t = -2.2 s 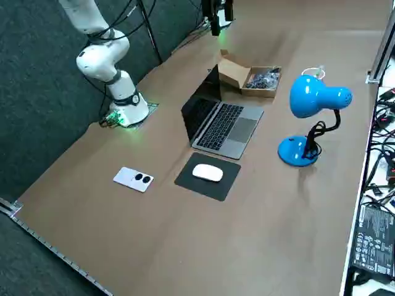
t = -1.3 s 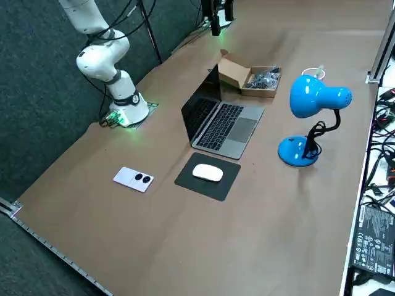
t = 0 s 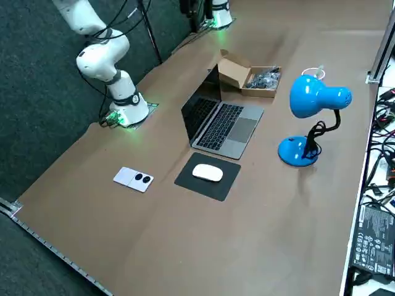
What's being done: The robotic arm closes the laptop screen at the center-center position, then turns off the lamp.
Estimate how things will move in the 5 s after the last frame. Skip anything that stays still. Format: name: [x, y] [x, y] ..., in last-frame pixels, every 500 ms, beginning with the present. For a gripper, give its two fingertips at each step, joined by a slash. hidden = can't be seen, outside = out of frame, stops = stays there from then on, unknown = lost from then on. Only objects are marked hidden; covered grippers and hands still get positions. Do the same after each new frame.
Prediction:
gray laptop: [219, 120] [219, 120] [219, 120] [219, 120] [219, 120] [219, 120] [219, 120] [220, 120] [223, 122] [226, 124] [227, 126]
black robot gripper: [194, 31]/[209, 18] [189, 41]/[202, 29] [183, 50]/[194, 39] [177, 59]/[187, 50] [186, 73]/[188, 69] [187, 84]/[190, 81] [192, 89]/[194, 85] [198, 91]/[200, 88] [206, 94]/[208, 91] [214, 97]/[217, 94] [224, 104]/[227, 101]

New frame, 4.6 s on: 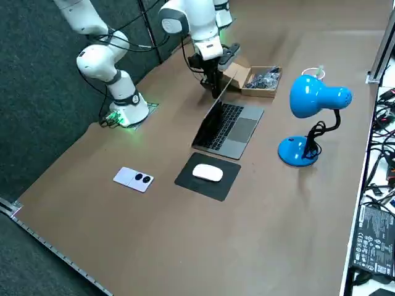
black robot gripper: [215, 97]/[218, 94] [226, 106]/[228, 103] [237, 114]/[239, 111] [241, 119]/[243, 116] [247, 118]/[249, 115] [254, 113]/[256, 110] [260, 111]/[261, 108] [264, 113]/[266, 110] [268, 114]/[271, 111] [271, 115]/[274, 112] [274, 115]/[277, 112]

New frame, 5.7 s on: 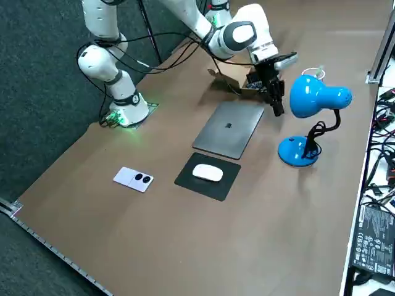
black robot gripper: [278, 115]/[281, 112] [285, 120]/[288, 117] [293, 125]/[296, 121] [293, 128]/[296, 125] [293, 132]/[296, 129] [293, 135]/[296, 132] [293, 137]/[296, 134] stops

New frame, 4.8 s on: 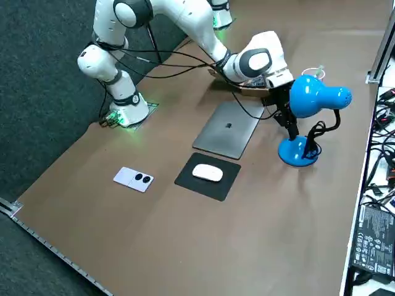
black robot gripper: [293, 138]/[296, 135] [293, 140]/[296, 137] [293, 141]/[296, 138] [294, 141]/[297, 138] [295, 141]/[298, 138] [295, 142]/[298, 139] [296, 131]/[299, 128] [296, 120]/[300, 117] [294, 109]/[298, 104] [283, 97]/[291, 90] [273, 85]/[285, 76]

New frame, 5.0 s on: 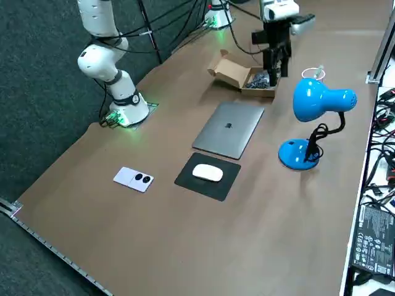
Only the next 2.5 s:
black robot gripper: [273, 85]/[285, 76] [249, 62]/[261, 50] [227, 47]/[240, 34] [216, 50]/[230, 36] stops

